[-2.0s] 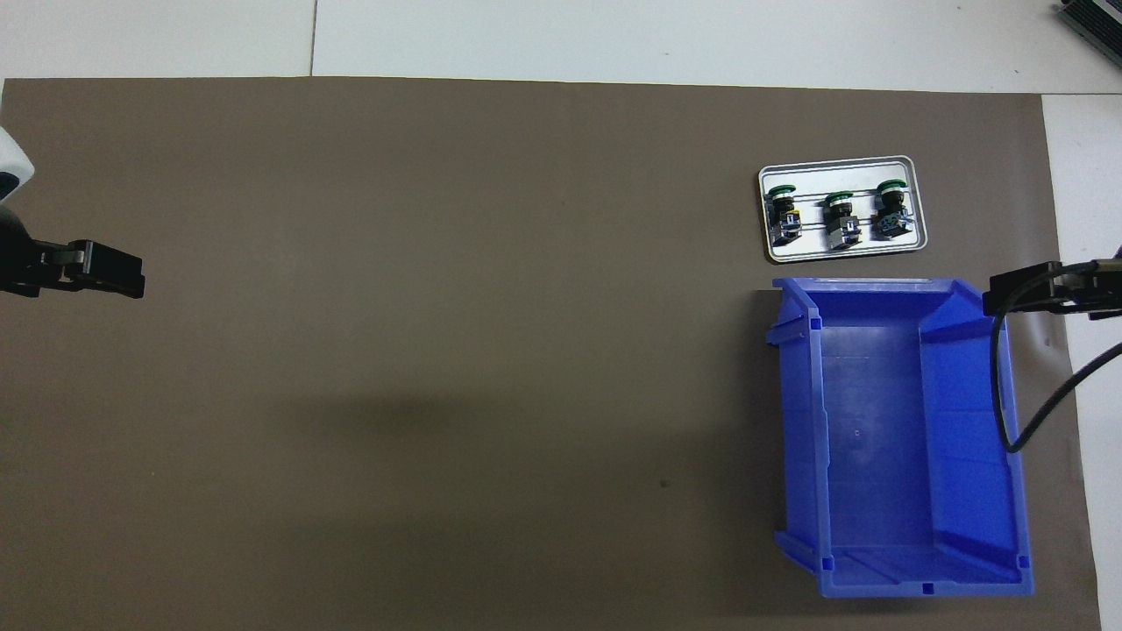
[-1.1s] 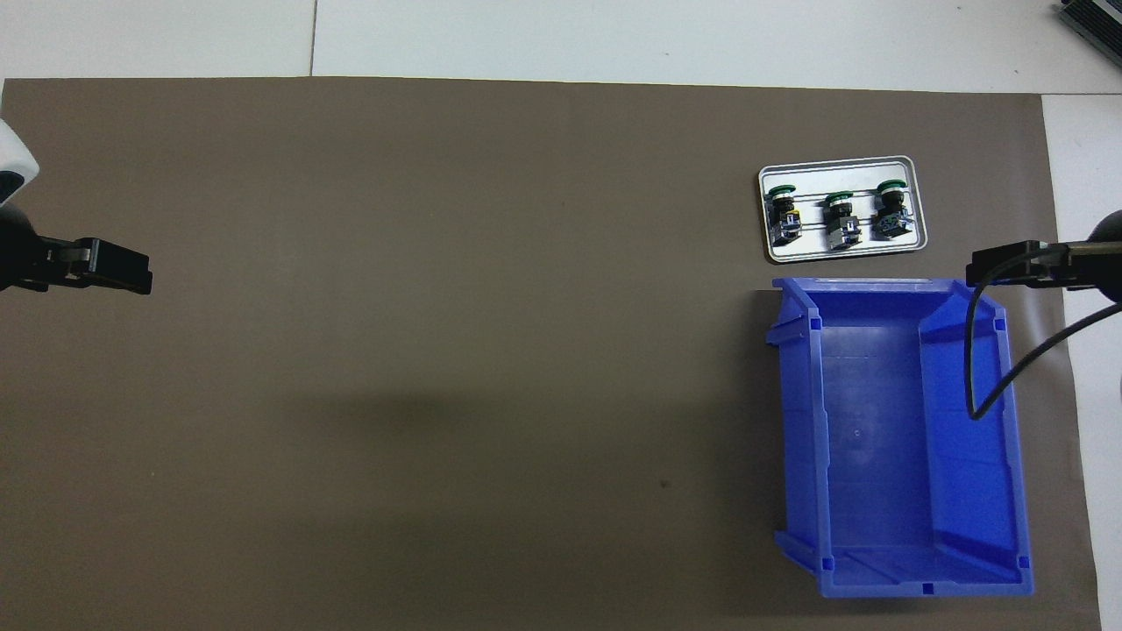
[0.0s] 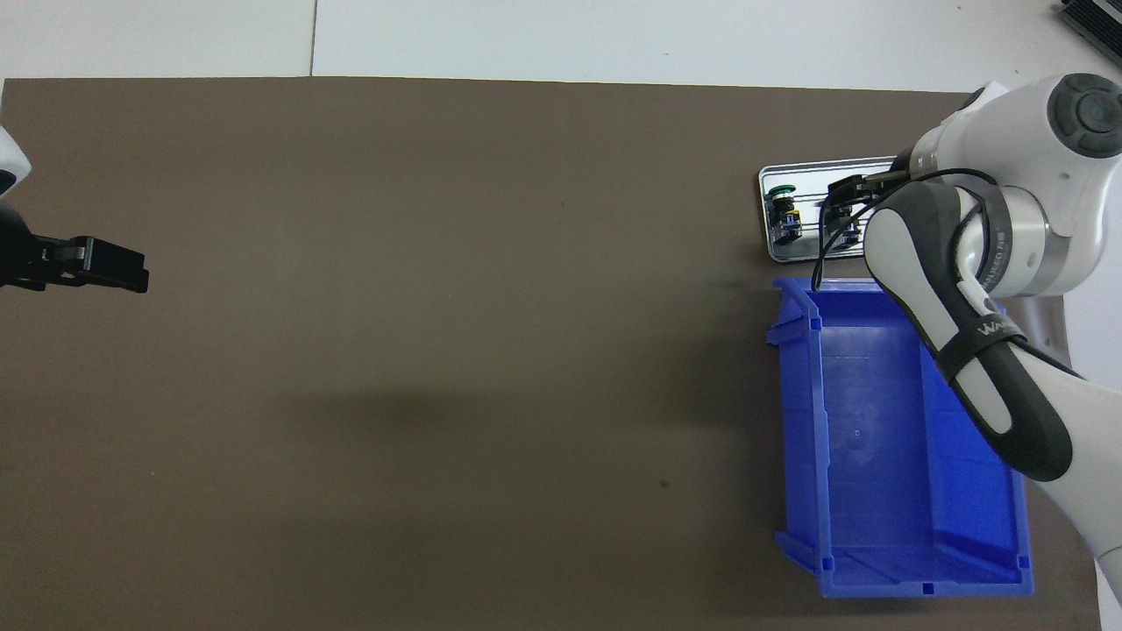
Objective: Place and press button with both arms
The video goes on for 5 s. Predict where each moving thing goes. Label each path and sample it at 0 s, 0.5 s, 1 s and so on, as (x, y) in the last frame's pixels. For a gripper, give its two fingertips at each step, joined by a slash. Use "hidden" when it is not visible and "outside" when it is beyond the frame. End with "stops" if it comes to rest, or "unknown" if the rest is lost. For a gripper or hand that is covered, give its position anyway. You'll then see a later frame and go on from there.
green-capped push button: (841, 219) (841, 219) (841, 218) (828, 210) (800, 192) (773, 175) (708, 175) hidden hidden hidden hidden
robot's left gripper: (134, 279)/(36, 279) (134, 279)/(36, 279) (134, 279)/(36, 279) (134, 279)/(36, 279) (134, 279)/(36, 279) (134, 279)/(36, 279) (134, 279)/(36, 279) (134, 279)/(36, 279) (135, 279)/(37, 278) (143, 279)/(46, 277) (155, 271)/(62, 252)
robot's right gripper: (901, 194)/(837, 201) (879, 212)/(830, 221) (867, 223)/(825, 231) (854, 224)/(834, 228) (871, 193)/(849, 192) (801, 177)/(784, 160) (648, 207)/(640, 183) (520, 278)/(519, 254) (445, 308)/(447, 286) (444, 324)/(446, 302) (447, 347)/(447, 299)

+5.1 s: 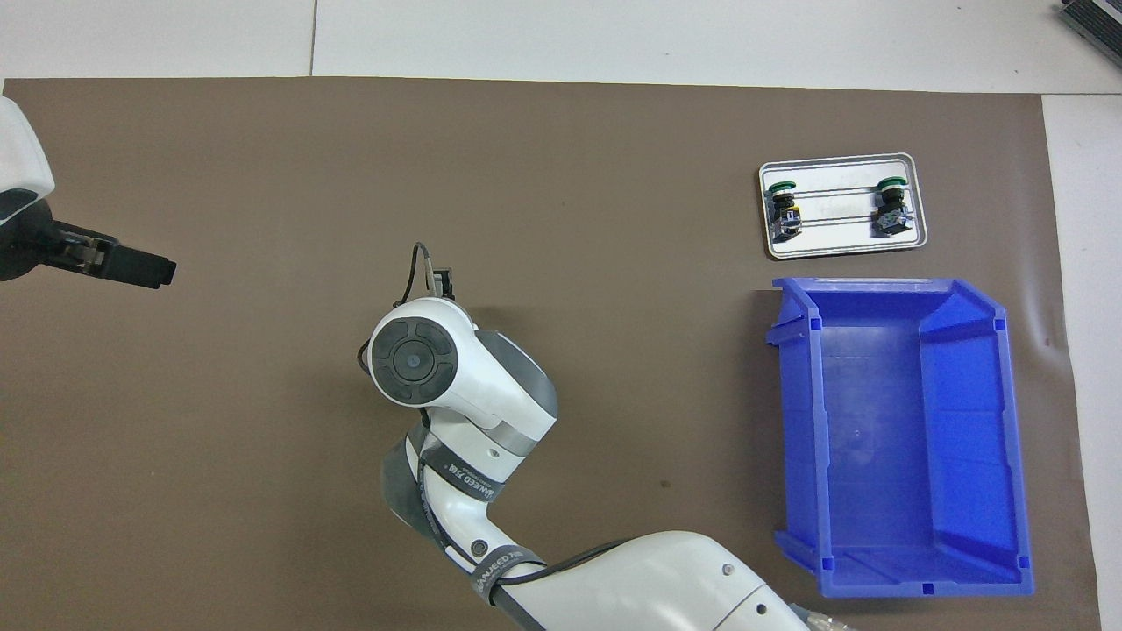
green-capped push button: hidden hidden (463, 330) (463, 330) (463, 330) (463, 330) (463, 330) (463, 329) (465, 326) (454, 314) (444, 302)
robot's left gripper: (160, 269)/(71, 244) (201, 273)/(132, 220) (325, 293)/(285, 223) (408, 296)/(386, 230) (442, 304)/(432, 244) (454, 330)/(453, 276) (464, 353)/(465, 303) (472, 355)/(473, 307) (474, 350)/(474, 312) (464, 324)/(464, 318) (449, 304)/(448, 298)
robot's right gripper: (449, 351)/(447, 293) (531, 289)/(519, 218) (737, 231)/(709, 157) (937, 213)/(882, 147) (1041, 260)/(952, 219) (1066, 282)/(964, 264) (1073, 295)/(971, 286) (1101, 296)/(998, 290) (1116, 297)/(1012, 290) stops

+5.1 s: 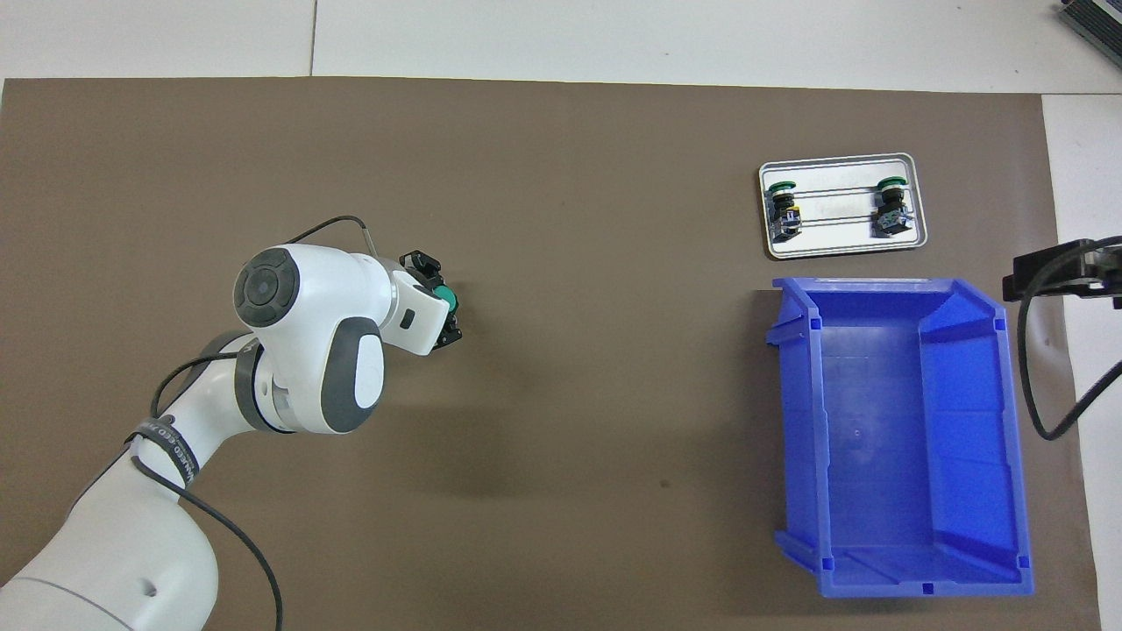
robot's left gripper: (454, 301)/(452, 296) (460, 294)/(458, 288) (456, 292)/(454, 287) (468, 270)/(464, 261) (368, 260)/(363, 253) (375, 280)/(367, 277) (402, 298)/(401, 298) (412, 285)/(411, 284) (418, 284)/(417, 284) (417, 283)/(416, 283) (398, 283)/(398, 283)
robot's right gripper: (1116, 297)/(1012, 290) (1116, 297)/(1012, 290) (1115, 298)/(1012, 291) (1116, 298)/(1012, 291) (1115, 299)/(1012, 291) (1115, 299)/(1012, 292) (1114, 300)/(1011, 292) (1114, 300)/(1011, 292) (1113, 300)/(1010, 293) (1113, 300)/(1010, 293) (1094, 310)/(994, 299)

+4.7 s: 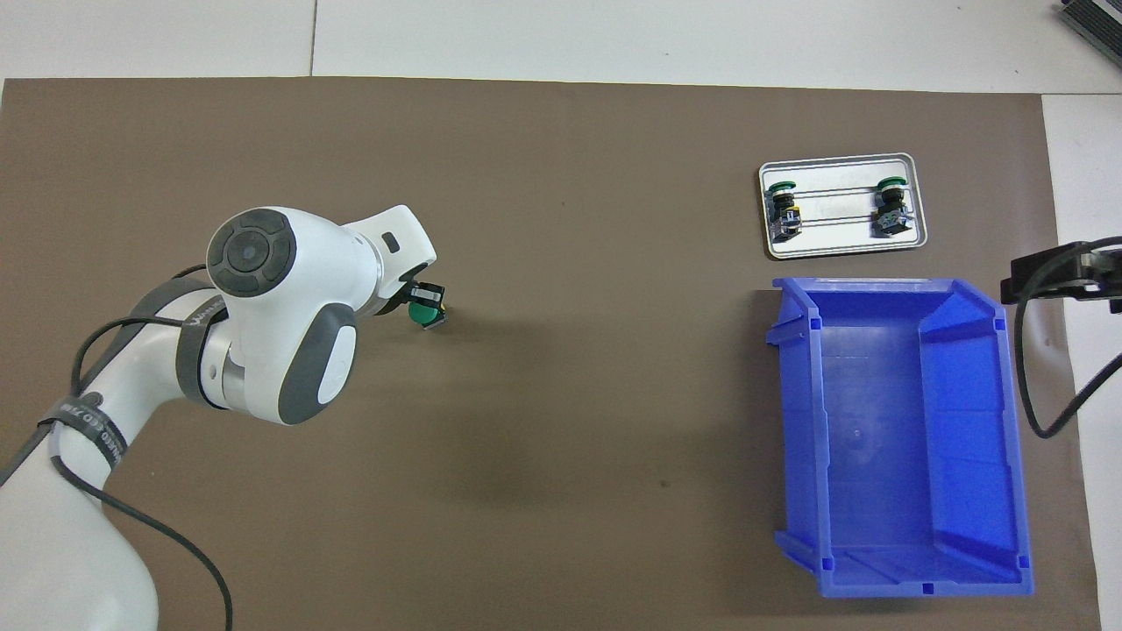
green-capped push button: (426, 310) (426, 310) (426, 310) (426, 310) (426, 310) hidden hidden hidden hidden hidden (673, 216)
robot's left gripper: (415, 288)/(415, 288) (356, 264)/(355, 264) (160, 264)/(159, 264) (122, 241)/(91, 236) (131, 207)/(36, 192) (125, 187)/(26, 170) (122, 186)/(23, 171) (114, 183)/(10, 169) (129, 208)/(30, 195) (130, 221)/(30, 208) (130, 221)/(31, 208)
robot's right gripper: (1112, 301)/(1010, 293) (1083, 311)/(986, 300) (982, 288)/(888, 279) (795, 296)/(710, 276) (563, 304)/(498, 265) (474, 315)/(418, 276) (458, 310)/(402, 275) (449, 319)/(403, 291) (442, 308)/(418, 294) (488, 255)/(462, 241) (684, 206)/(652, 195)

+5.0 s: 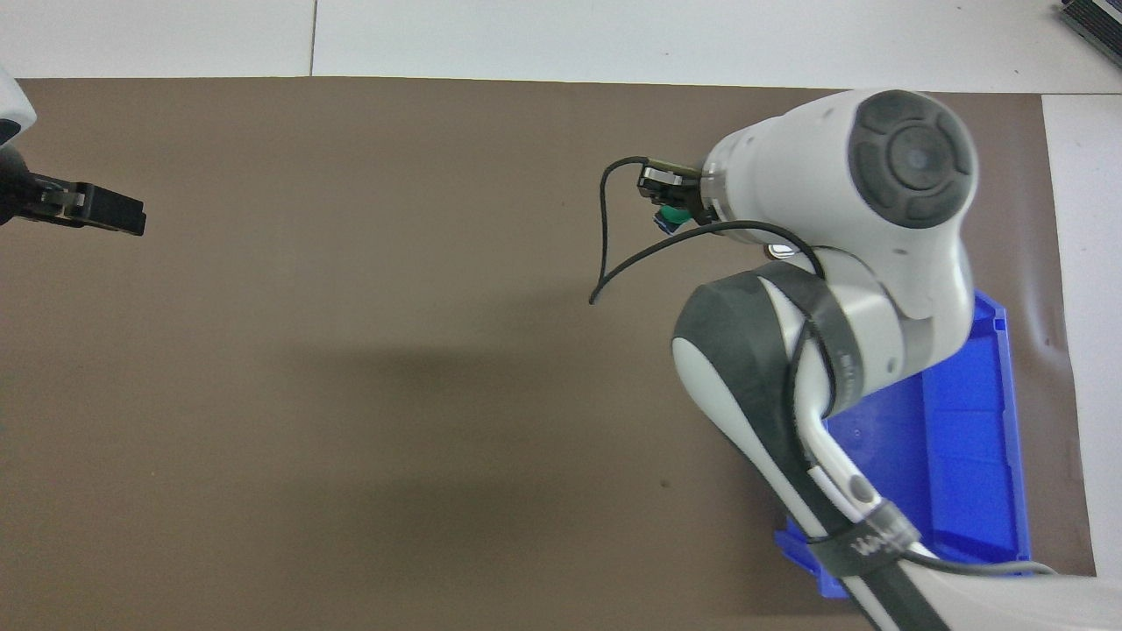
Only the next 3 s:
green-capped push button: (673, 216) (779, 276) (875, 331) (881, 347) (887, 333) stops
robot's right gripper: (696, 207)/(664, 197) (882, 262)/(851, 262) (892, 323)/(866, 329) (887, 342)/(863, 348) (910, 334)/(853, 344) (960, 298)/(892, 303) (1033, 273)/(942, 267)

